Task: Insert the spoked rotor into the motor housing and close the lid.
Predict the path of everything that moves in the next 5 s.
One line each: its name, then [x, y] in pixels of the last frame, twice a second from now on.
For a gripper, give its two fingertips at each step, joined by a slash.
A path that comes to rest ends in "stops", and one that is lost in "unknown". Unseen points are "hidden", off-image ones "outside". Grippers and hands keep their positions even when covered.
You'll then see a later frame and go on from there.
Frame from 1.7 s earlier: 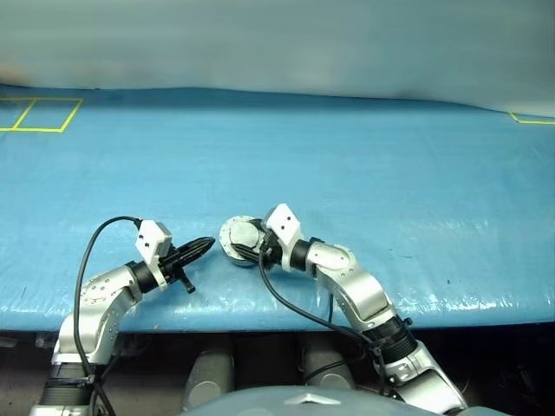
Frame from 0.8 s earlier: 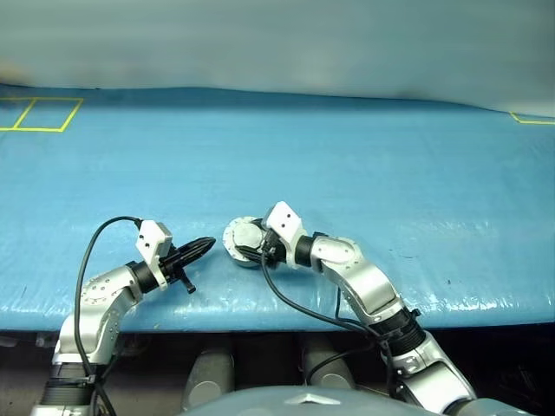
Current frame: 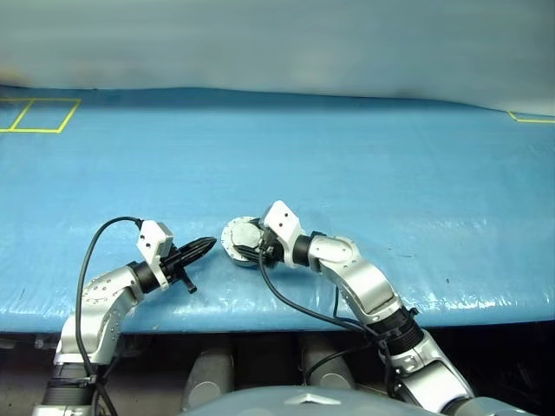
round silver lid: [244, 239] [244, 239] [244, 239] [243, 239] [244, 237] [248, 237] [250, 239] [251, 240] stops
left gripper: [217, 240]/[215, 238] [218, 241]/[216, 239] [219, 241]/[217, 239] [219, 241]/[217, 239] [219, 241]/[217, 239] [218, 241]/[216, 239] [221, 239]/[219, 238] [235, 236]/[233, 234] [240, 237]/[238, 235] stops
right gripper: [233, 246]/[249, 221] [233, 247]/[248, 221] [233, 247]/[248, 222] [233, 248]/[247, 222] [232, 245]/[248, 220] [237, 245]/[251, 220] [239, 247]/[253, 221] [239, 249]/[253, 222] [239, 249]/[253, 223] [240, 248]/[255, 223] [255, 245]/[268, 233]

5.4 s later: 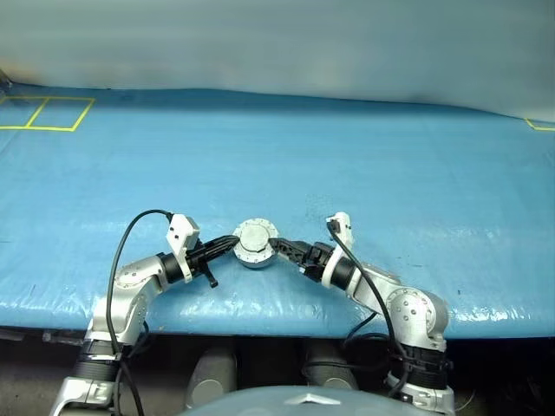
round silver lid: [256, 240] [255, 241] [251, 240] [254, 226] [257, 208] [261, 191] [251, 202] [247, 207] [230, 207] [193, 197] [158, 188]
round metal motor housing: [256, 246] [255, 246] [252, 245] [254, 231] [258, 214] [262, 196] [252, 206] [248, 211] [231, 209] [194, 200] [160, 193]
left gripper: [240, 238]/[238, 237] [239, 238]/[236, 237] [236, 238]/[233, 237] [238, 231]/[236, 232] [243, 223]/[240, 227] [247, 214]/[245, 222] [257, 206]/[254, 217] [262, 201]/[258, 216] [245, 200]/[243, 214] [206, 189]/[205, 203] [168, 179]/[167, 194]
right gripper: [268, 239]/[274, 245] [264, 241]/[270, 251] [265, 241]/[270, 251] [269, 228]/[273, 238] [274, 211]/[278, 222] [279, 194]/[283, 206] [269, 203]/[274, 215] [266, 207]/[271, 218] [263, 206]/[270, 218] [270, 205]/[276, 218] [276, 205]/[282, 218]

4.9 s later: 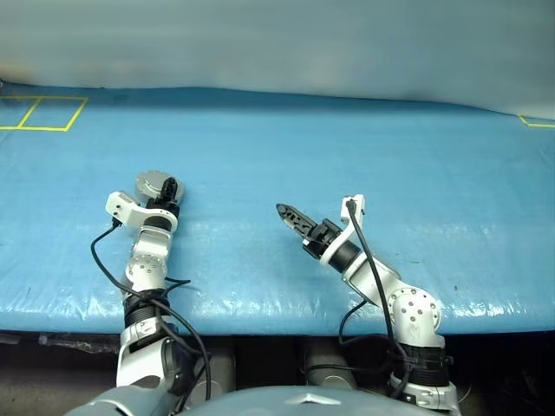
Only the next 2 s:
round silver lid: [160, 186] [150, 195] [156, 192] stops
round metal motor housing: [161, 192] [153, 199] stops
left gripper: [173, 178]/[171, 193] [152, 182]/[150, 199] [134, 168]/[117, 189] [210, 197]/[187, 192] [267, 248]/[246, 221]
right gripper: [277, 205]/[282, 218] [276, 205]/[281, 218] [281, 202]/[302, 206] [289, 216]/[314, 206] [296, 232]/[320, 213]

